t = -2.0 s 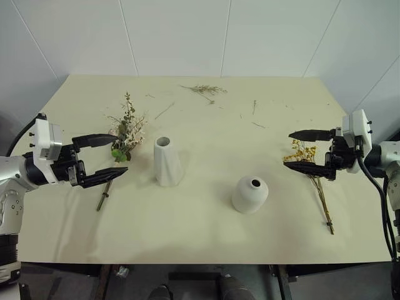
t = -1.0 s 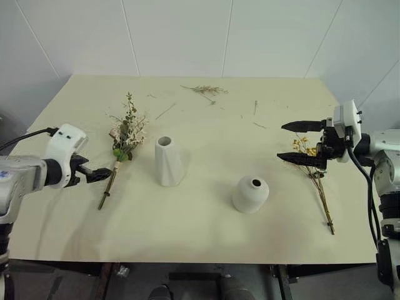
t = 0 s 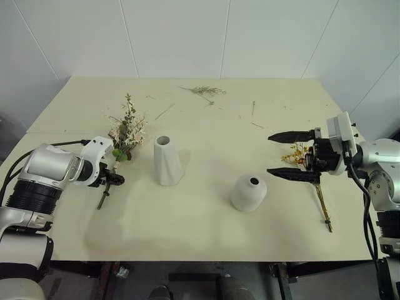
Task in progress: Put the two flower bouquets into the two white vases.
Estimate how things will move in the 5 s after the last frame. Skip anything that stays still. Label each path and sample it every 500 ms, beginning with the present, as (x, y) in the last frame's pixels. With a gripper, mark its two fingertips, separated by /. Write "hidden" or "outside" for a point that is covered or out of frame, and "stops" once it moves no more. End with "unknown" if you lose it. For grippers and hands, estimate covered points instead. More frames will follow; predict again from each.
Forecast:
pink rose and white flower bouquet: (124, 141) (119, 123) (93, 52) (121, 40) (132, 39) (138, 55) (142, 75) (146, 96) (138, 96) (134, 96) (134, 96)
left gripper: (118, 179)/(124, 181) (110, 165)/(113, 163) (119, 110)/(122, 106) (149, 98)/(152, 94) (161, 97)/(163, 94) (160, 107)/(163, 110) (155, 120)/(159, 133) (149, 133)/(154, 156) (130, 119)/(134, 150) (116, 117)/(118, 152) (114, 126)/(117, 162)
right gripper: (267, 139)/(266, 170) (267, 138)/(268, 172) (276, 135)/(275, 168) (288, 130)/(282, 163) (289, 129)/(281, 163) (291, 129)/(282, 161) (294, 129)/(284, 158) (298, 128)/(286, 155) (317, 161)/(311, 171) (321, 185)/(317, 184) (319, 187)/(316, 188)

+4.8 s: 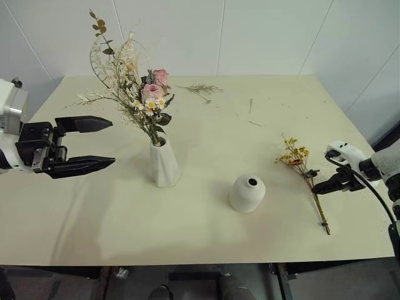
pink rose and white flower bouquet: (134, 96) (134, 96) (134, 96) (134, 96) (134, 96) (134, 96) (139, 96) (143, 96) stops
yellow flower bouquet: (306, 177) (311, 175) (309, 174) (309, 172) (299, 162) (314, 93) (299, 74) (286, 89) (289, 97) (290, 107) (290, 112)
left gripper: (113, 124)/(116, 159) (115, 129)/(118, 166) (121, 129)/(122, 165) (124, 128)/(125, 164) (124, 125)/(126, 161) (124, 118)/(126, 151) (127, 114)/(128, 145) (129, 116)/(130, 146) (130, 117)/(132, 147) (130, 117)/(132, 146) (130, 114)/(133, 144)
right gripper: (315, 189)/(312, 190) (325, 184)/(322, 184) (321, 191)/(318, 193) (320, 194)/(316, 197) (314, 183)/(311, 185) (300, 132)/(298, 130) (272, 132)/(270, 129) (261, 151)/(259, 148) (264, 153)/(262, 150) (263, 157)/(261, 154) (262, 160)/(260, 157)

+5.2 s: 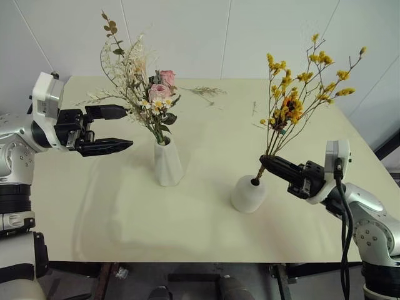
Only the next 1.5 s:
yellow flower bouquet: (289, 112) (277, 121) (263, 129) (252, 135)
right gripper: (262, 161)/(260, 157) (275, 160)/(269, 165) (290, 156)/(281, 172) (304, 155)/(293, 181)

